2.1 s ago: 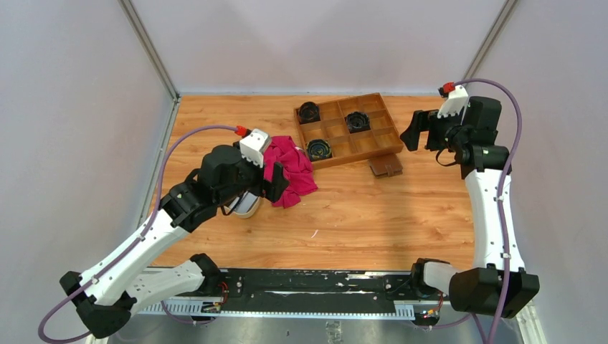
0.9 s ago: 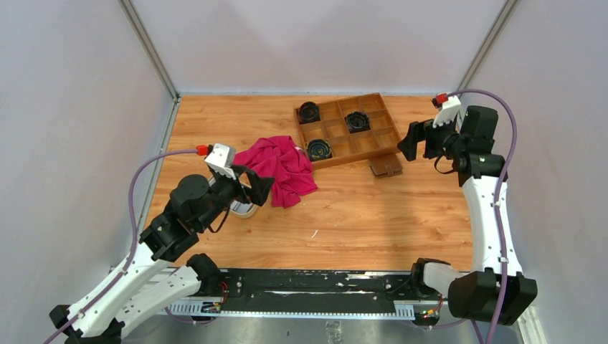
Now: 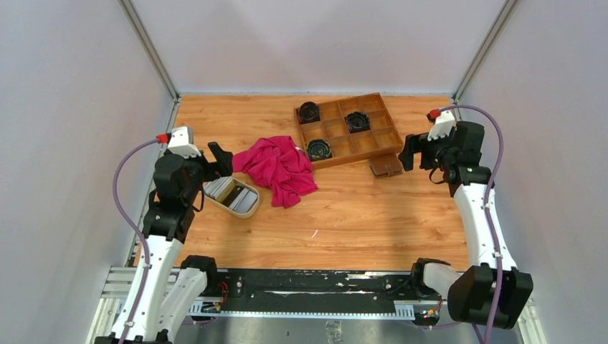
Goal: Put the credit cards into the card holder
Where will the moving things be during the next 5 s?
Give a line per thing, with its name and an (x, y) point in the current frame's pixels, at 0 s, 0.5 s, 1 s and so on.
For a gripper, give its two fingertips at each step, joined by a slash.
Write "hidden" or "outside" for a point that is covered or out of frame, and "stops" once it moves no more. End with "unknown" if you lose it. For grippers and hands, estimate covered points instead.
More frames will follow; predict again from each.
robot's left gripper: (202, 156)/(230, 152) (203, 164)/(231, 161) (194, 168)/(223, 163) (196, 161)/(225, 160) (206, 163)/(235, 165) (211, 169)/(239, 171) stops
robot's right gripper: (400, 156)/(427, 150) (402, 161)/(429, 156) (392, 190)/(417, 186) (392, 175)/(418, 171) (397, 174)/(424, 173) stops

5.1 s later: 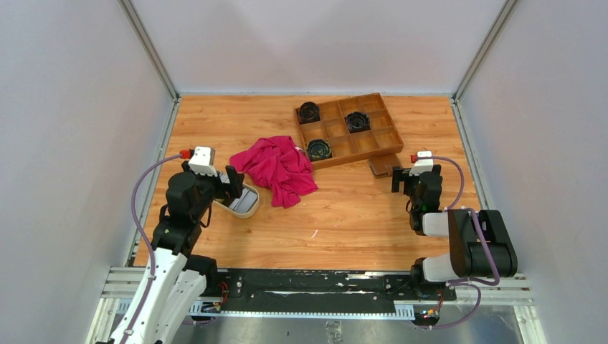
robot's left gripper: (215, 170)/(243, 174) (220, 170)/(247, 175) (223, 170)/(249, 174) (228, 169)/(253, 174) (250, 164)/(273, 171) (268, 180)/(290, 184) (266, 184)/(287, 187) (274, 189)/(292, 195) (281, 196)/(297, 209) stops
robot's right gripper: (397, 174)/(424, 173) (397, 174)/(424, 173) (397, 174)/(424, 173) (403, 149)/(431, 144) (382, 161)/(406, 147) (377, 172)/(393, 163) (383, 169)/(393, 166) (389, 170)/(389, 170) (380, 179)/(391, 169) (375, 185)/(385, 172) (382, 185)/(390, 168)

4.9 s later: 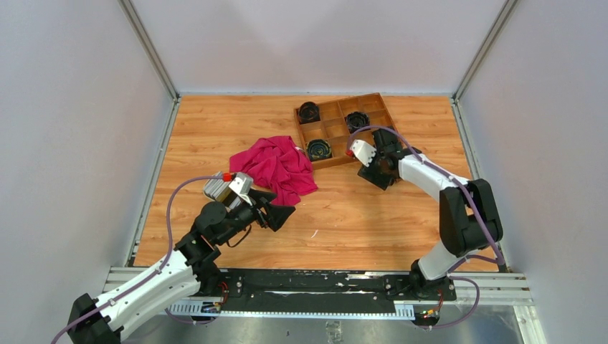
brown leather card holder: (387, 175) hidden hidden hidden (363, 198) (354, 210) (351, 211) (352, 211) (360, 215) stops
robot's left gripper: (277, 194)/(294, 206) (277, 194)/(294, 206) (277, 194)/(294, 206) (278, 195)/(295, 207) (297, 203)/(310, 224) (306, 207)/(319, 225) (314, 212)/(326, 218) (324, 213)/(334, 216) (319, 207)/(331, 214) (303, 200)/(317, 212) (297, 207)/(311, 218)
robot's right gripper: (380, 183)/(389, 167) (388, 188)/(387, 170) (380, 176)/(380, 174) (381, 171)/(381, 171) (361, 192)/(361, 192) (347, 206)/(347, 206) (344, 204)/(344, 204) (346, 201)/(346, 201) (358, 199)/(363, 195) (367, 212)/(365, 189) (365, 213)/(359, 201)

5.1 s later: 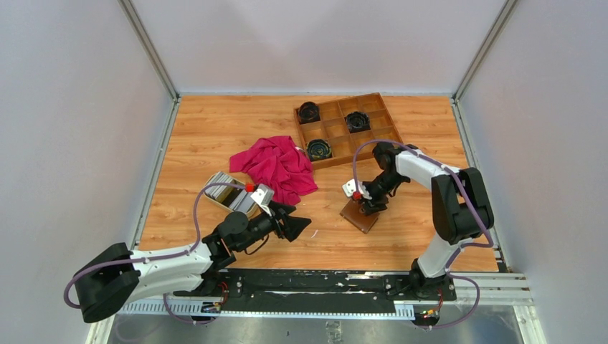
brown leather card holder: (360, 215) (358, 216) (355, 217) (349, 219) (345, 221) stops
robot's left gripper: (296, 207)/(310, 219) (298, 210)/(311, 221) (299, 213)/(312, 223) (297, 210)/(312, 220) (291, 211)/(306, 215) (299, 217)/(313, 213) (309, 221)/(321, 212) (318, 222)/(328, 209) (327, 221)/(337, 206) (326, 223)/(336, 208) (325, 220)/(331, 211)
robot's right gripper: (366, 215)/(359, 205) (363, 212)/(362, 210) (357, 208)/(357, 208) (346, 209)/(346, 209) (345, 211)/(345, 211) stops

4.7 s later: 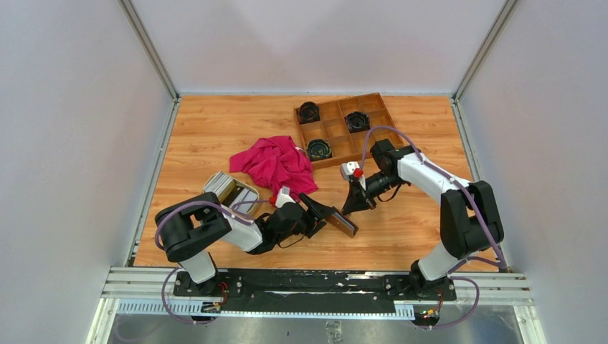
brown leather card holder: (342, 222) (339, 225) (337, 226) (336, 227) (332, 231) (332, 230) (335, 227) (335, 225) (334, 224) (329, 228) (325, 229)
robot's left gripper: (326, 222)/(334, 209) (324, 218)/(327, 215) (323, 221)/(324, 220) (324, 218)/(324, 218) (328, 216)/(328, 216) (328, 214)/(328, 214) (326, 213)/(326, 213) (312, 213)/(322, 213) (308, 211)/(314, 212) (323, 220)/(324, 221) (317, 228)/(317, 228)
robot's right gripper: (342, 212)/(342, 212) (346, 211)/(346, 211) (354, 215)/(354, 212) (355, 207)/(355, 194) (335, 216)/(333, 210) (332, 223)/(332, 221) (341, 224)/(341, 222) (340, 227)/(340, 225) (329, 225)/(330, 224) (323, 226)/(323, 226) (324, 223)/(324, 223)

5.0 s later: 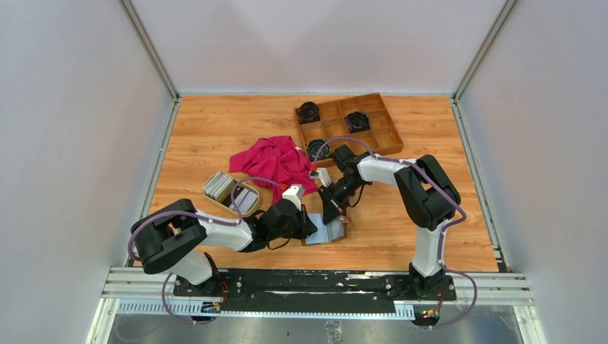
brown leather card holder: (325, 228) (324, 226) (324, 230) (332, 240) (332, 242) (335, 236) (332, 236) (334, 239) (337, 240) stops
robot's left gripper: (317, 228)/(317, 228) (315, 224)/(315, 224) (314, 227)/(314, 227) (316, 223)/(318, 224) (314, 220)/(323, 222) (314, 228)/(322, 229) (314, 229)/(320, 229) (318, 230)/(324, 230) (319, 230)/(324, 231) (316, 226)/(323, 228) (323, 231)/(333, 233)
robot's right gripper: (324, 223)/(324, 223) (332, 224)/(332, 223) (332, 229)/(332, 227) (343, 248)/(342, 246) (343, 237)/(341, 235) (343, 223)/(342, 220) (335, 224)/(334, 220) (339, 235)/(338, 231) (344, 233)/(343, 228) (350, 237)/(347, 232) (351, 237)/(348, 233)

